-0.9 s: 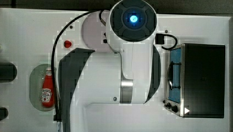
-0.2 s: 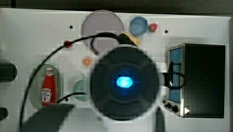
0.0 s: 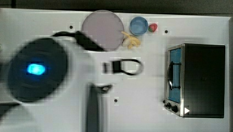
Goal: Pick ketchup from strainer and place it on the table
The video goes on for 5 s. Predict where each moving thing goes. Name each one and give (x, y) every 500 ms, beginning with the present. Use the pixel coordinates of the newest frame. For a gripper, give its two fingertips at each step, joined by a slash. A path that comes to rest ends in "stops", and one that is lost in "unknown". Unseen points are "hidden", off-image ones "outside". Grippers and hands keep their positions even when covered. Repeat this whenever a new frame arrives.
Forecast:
red ketchup bottle: hidden (48, 88) (48, 88) (48, 88) (48, 88) (48, 88) (45, 87) (37, 86) (27, 83) (43, 64) hidden
gripper: (103, 82)/(81, 65) (46, 91)/(24, 86) (24, 92)/(1, 92) (47, 94)/(29, 94) (54, 99)/(38, 98) (54, 92)/(39, 92) (51, 92)/(39, 91) (38, 92)/(25, 90) (26, 94)/(11, 90) (56, 66)/(41, 61) (119, 52)/(107, 43)

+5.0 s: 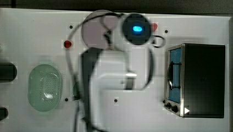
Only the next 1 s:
gripper: (122, 53)/(111, 43) (135, 72)/(126, 62) (126, 77)/(118, 69)

